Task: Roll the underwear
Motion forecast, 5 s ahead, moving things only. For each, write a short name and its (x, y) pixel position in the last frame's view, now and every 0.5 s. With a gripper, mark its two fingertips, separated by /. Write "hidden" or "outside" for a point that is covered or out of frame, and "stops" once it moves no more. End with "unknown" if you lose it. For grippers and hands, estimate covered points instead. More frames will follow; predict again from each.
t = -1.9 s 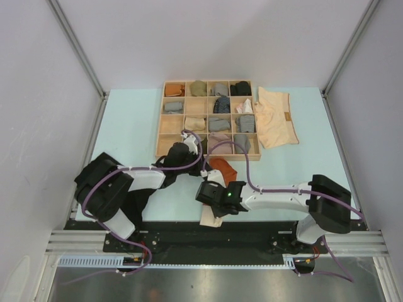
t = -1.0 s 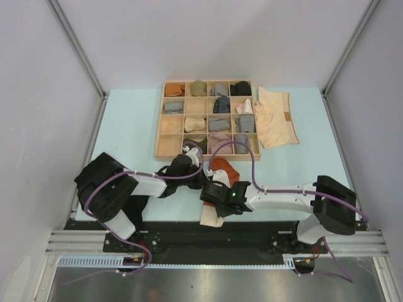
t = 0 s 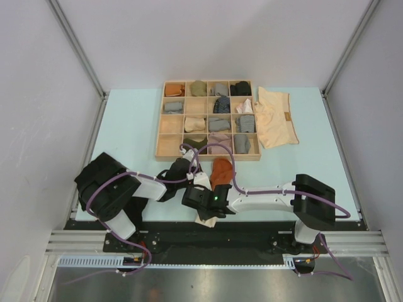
robot's left gripper: (212, 183)/(212, 183) (212, 184)/(212, 184) (211, 184)/(211, 184) (205, 181)/(214, 182) (212, 181)/(219, 182) (213, 182)/(219, 183) (217, 183)/(222, 184) (219, 184)/(221, 185) (221, 184)/(221, 184) (216, 180)/(216, 180) (211, 180)/(211, 180)
robot's right gripper: (204, 213)/(204, 213) (203, 214)/(203, 214) (196, 217)/(205, 213) (222, 189)/(236, 188) (230, 193)/(244, 194) (233, 194)/(247, 195) (234, 195)/(247, 196) stops

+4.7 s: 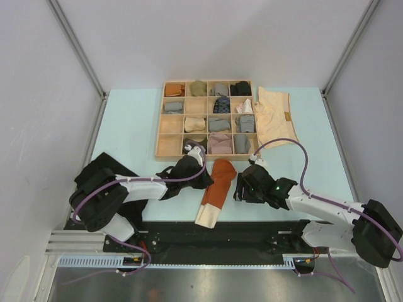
robot's left gripper: (213, 181)/(213, 181) (210, 180)/(210, 180) (207, 180)/(207, 180) (207, 180)/(207, 180) (200, 179)/(209, 180) (193, 196)/(203, 196) (192, 210)/(202, 207) (196, 215)/(205, 211) (197, 218)/(206, 215) (194, 221)/(202, 218) (194, 224)/(202, 220)
robot's right gripper: (235, 196)/(248, 197) (231, 197)/(245, 198) (224, 185)/(236, 187) (221, 177)/(231, 179) (224, 176)/(224, 176) (222, 172)/(222, 172) (221, 173)/(221, 173) (220, 177)/(220, 177) stops

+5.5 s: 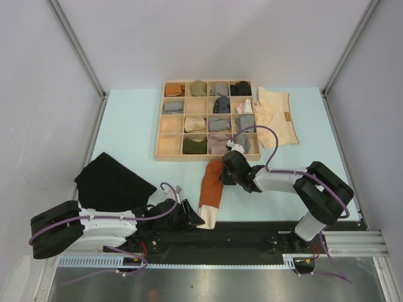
rust-orange underwear with cream waistband: (212, 193) (212, 193) (212, 191) (212, 185) stops
robot's left gripper: (197, 224)/(204, 221) (200, 223)/(201, 222) (202, 216)/(202, 216) (202, 202)/(202, 202) (200, 205)/(200, 205) (199, 206)/(199, 206) (198, 206)/(198, 206) (198, 207)/(198, 206) (184, 207)/(192, 201) (182, 204)/(192, 202) (185, 202)/(195, 203)
robot's right gripper: (221, 179)/(221, 179) (221, 179)/(221, 179) (221, 180)/(224, 180) (218, 177)/(234, 172) (201, 216)/(214, 199) (190, 224)/(204, 206) (199, 215)/(207, 206) (205, 210)/(205, 210) (205, 203)/(206, 203) (208, 201)/(208, 201) (208, 200)/(208, 200)

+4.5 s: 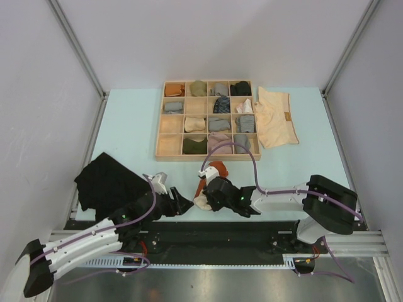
rust-orange underwear with cream waistband: (210, 184) (210, 185) (210, 185) (211, 185) (211, 185) (212, 183) (211, 183) (209, 187) (207, 194) stops
robot's left gripper: (182, 204)/(192, 203) (185, 202)/(195, 203) (189, 199)/(197, 200) (194, 197)/(200, 198) (194, 197)/(199, 197) (194, 197)/(199, 197) (194, 197)/(200, 197) (187, 193)/(198, 192) (184, 193)/(195, 194) (192, 193)/(201, 198) (199, 196)/(207, 201)
robot's right gripper: (208, 201)/(208, 201) (208, 200)/(208, 200) (207, 200)/(207, 200) (208, 202)/(218, 196) (205, 202)/(215, 193) (202, 210)/(208, 201) (204, 208)/(209, 202) (204, 206)/(204, 206) (205, 213)/(205, 213) (208, 210)/(208, 210) (208, 210)/(208, 210)

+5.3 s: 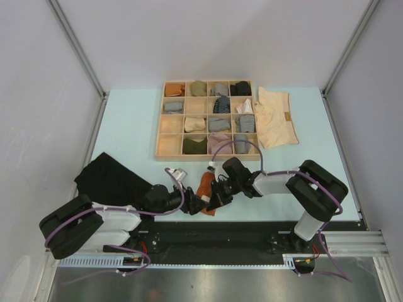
robot's left gripper: (201, 198)/(209, 203) (199, 201)/(206, 205) (202, 204)/(203, 204) (205, 202)/(205, 202) (205, 202)/(205, 202) (205, 202)/(205, 202) (204, 202)/(204, 202) (190, 199)/(201, 198) (177, 192)/(190, 192) (188, 193)/(200, 198) (195, 196)/(202, 199)
robot's right gripper: (208, 209)/(208, 209) (209, 207)/(209, 207) (210, 206)/(210, 206) (216, 192)/(226, 187) (207, 211)/(214, 199) (207, 214)/(212, 202) (208, 204)/(209, 203) (206, 205)/(206, 205) (206, 206)/(206, 206) (207, 201)/(207, 201) (207, 198)/(207, 198)

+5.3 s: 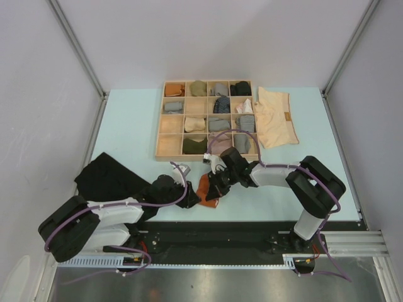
robot's left gripper: (196, 197)/(201, 199) (202, 194)/(202, 194) (204, 194)/(204, 194) (204, 194)/(204, 194) (202, 194)/(202, 194) (188, 190)/(199, 192) (186, 196)/(197, 199) (192, 198)/(201, 203) (200, 200)/(200, 200) (202, 196)/(202, 196) (202, 195)/(202, 195)
robot's right gripper: (207, 198)/(207, 198) (209, 194)/(218, 187) (208, 201)/(216, 189) (208, 202)/(216, 190) (208, 201)/(213, 193) (207, 199)/(208, 198) (205, 206)/(206, 204) (205, 204)/(206, 204) (206, 203)/(207, 203) (207, 193)/(219, 186) (207, 201)/(214, 191)

